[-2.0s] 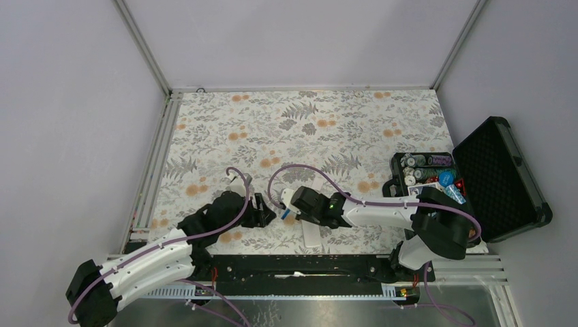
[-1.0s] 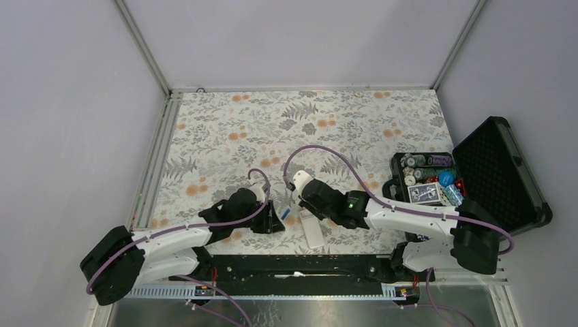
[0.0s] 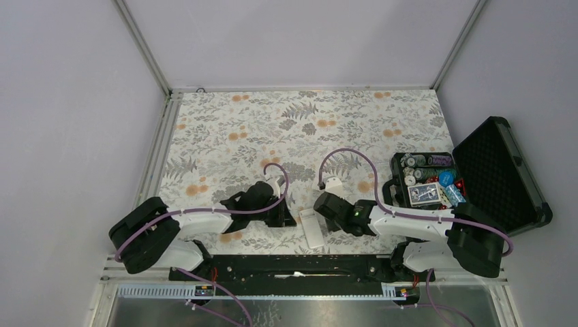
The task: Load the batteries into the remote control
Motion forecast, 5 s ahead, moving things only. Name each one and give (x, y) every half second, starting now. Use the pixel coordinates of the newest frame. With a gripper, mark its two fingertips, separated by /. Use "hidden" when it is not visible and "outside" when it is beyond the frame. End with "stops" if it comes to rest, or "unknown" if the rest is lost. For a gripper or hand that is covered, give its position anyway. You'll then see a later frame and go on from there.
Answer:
robot's left gripper: (295, 223)/(296, 223) (294, 221)/(295, 221) (293, 219)/(293, 219) (293, 219)/(293, 219) (289, 214)/(292, 214) (275, 213)/(284, 213) (264, 213)/(276, 213) stops
robot's right gripper: (331, 220)/(331, 220) (323, 228)/(323, 228) (314, 232)/(314, 232) (324, 231)/(324, 231) (319, 216)/(319, 216) (310, 213)/(310, 213) stops

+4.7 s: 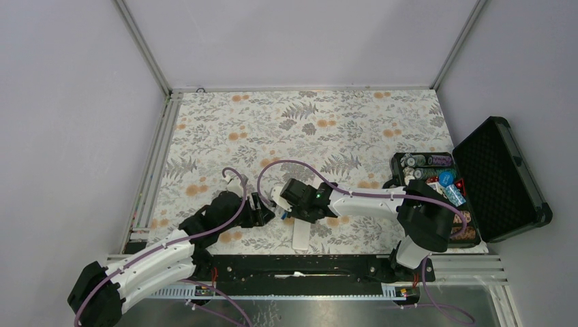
robot's left gripper: (260, 214)/(274, 213) (261, 214)/(274, 213) (261, 215)/(274, 214) (261, 215)/(274, 214) (262, 217)/(275, 216) (271, 223)/(283, 223) (285, 221)/(295, 220) (292, 215)/(300, 214) stops
robot's right gripper: (307, 213)/(307, 213) (306, 215)/(306, 213) (304, 215)/(305, 211) (303, 215)/(305, 209) (301, 210)/(304, 203) (311, 213)/(318, 206) (311, 213)/(320, 208) (312, 212)/(320, 209) (308, 210)/(314, 208) stops

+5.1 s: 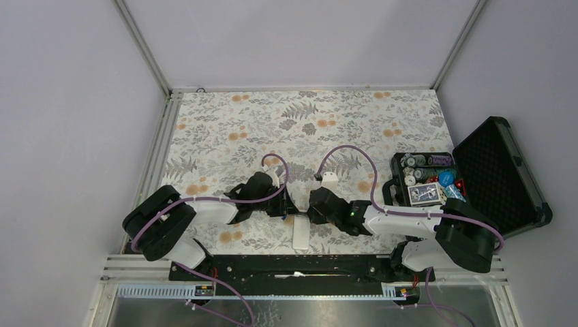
robot's right gripper: (308, 212)/(312, 211) (307, 212)/(311, 212) (307, 213)/(309, 213) (307, 213)/(308, 213) (307, 210)/(309, 210) (308, 211)/(308, 211) (308, 209)/(308, 209) (307, 209)/(307, 209) (302, 209)/(302, 209) (310, 205)/(310, 205) (322, 220)/(324, 219)

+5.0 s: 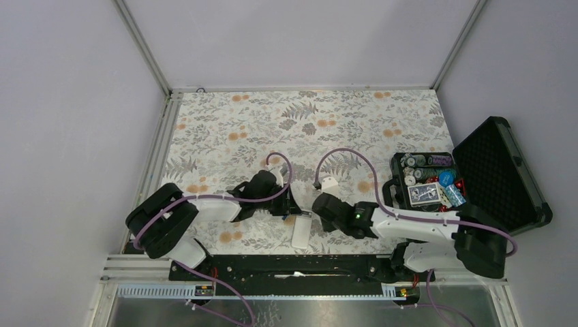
robot's left gripper: (297, 212)/(302, 212) (312, 213)/(317, 213) (323, 223)/(328, 224) (313, 213)/(319, 214) (292, 224)/(294, 225) (282, 236)/(282, 236) (290, 229)/(290, 229) (300, 223)/(300, 223) (294, 219)/(297, 219) (276, 208)/(286, 210) (258, 209)/(272, 212)
robot's right gripper: (322, 220)/(324, 219) (325, 234)/(326, 234) (328, 230)/(329, 230) (330, 226)/(332, 225) (324, 220)/(324, 220) (320, 217)/(320, 217) (318, 222)/(318, 222) (321, 226)/(321, 226) (320, 222)/(321, 222) (301, 214)/(308, 211) (283, 216)/(294, 212)

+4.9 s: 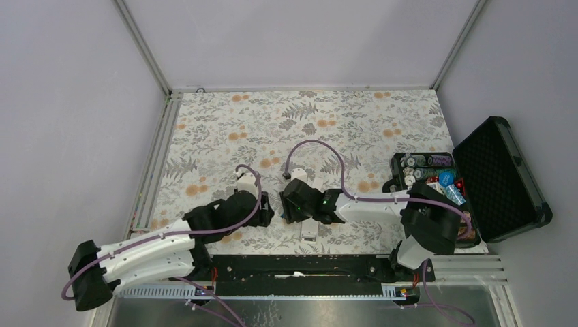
robot's left gripper: (259, 210)/(273, 212) (253, 211)/(268, 214) (253, 213)/(268, 216) (252, 213)/(267, 216) (252, 213)/(267, 216) (253, 213)/(268, 216) (254, 213)/(269, 215) (255, 213)/(269, 215) (258, 215)/(272, 217) (270, 218)/(283, 220) (274, 219)/(287, 221)
robot's right gripper: (284, 216)/(295, 212) (275, 213)/(288, 210) (274, 209)/(285, 206) (279, 208)/(284, 206) (279, 216)/(284, 213) (280, 223)/(287, 217) (283, 219)/(286, 217) (287, 219)/(287, 219) (299, 221)/(299, 221) (314, 221)/(314, 221) (317, 233)/(317, 233)

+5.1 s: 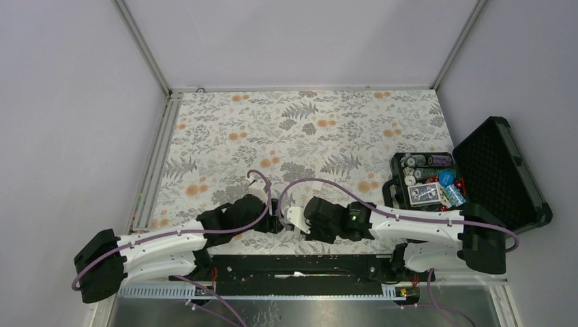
robot's left gripper: (274, 219)/(287, 221) (270, 216)/(283, 217) (268, 219)/(281, 220) (268, 219)/(281, 221) (274, 224)/(286, 226) (286, 232)/(291, 232) (293, 235)/(294, 235) (300, 235)/(300, 236) stops
robot's right gripper: (316, 234)/(316, 234) (314, 236)/(314, 236) (313, 235)/(313, 235) (311, 236)/(312, 232) (309, 230)/(311, 224) (311, 225)/(316, 221) (315, 226)/(319, 224) (316, 230)/(320, 228) stops

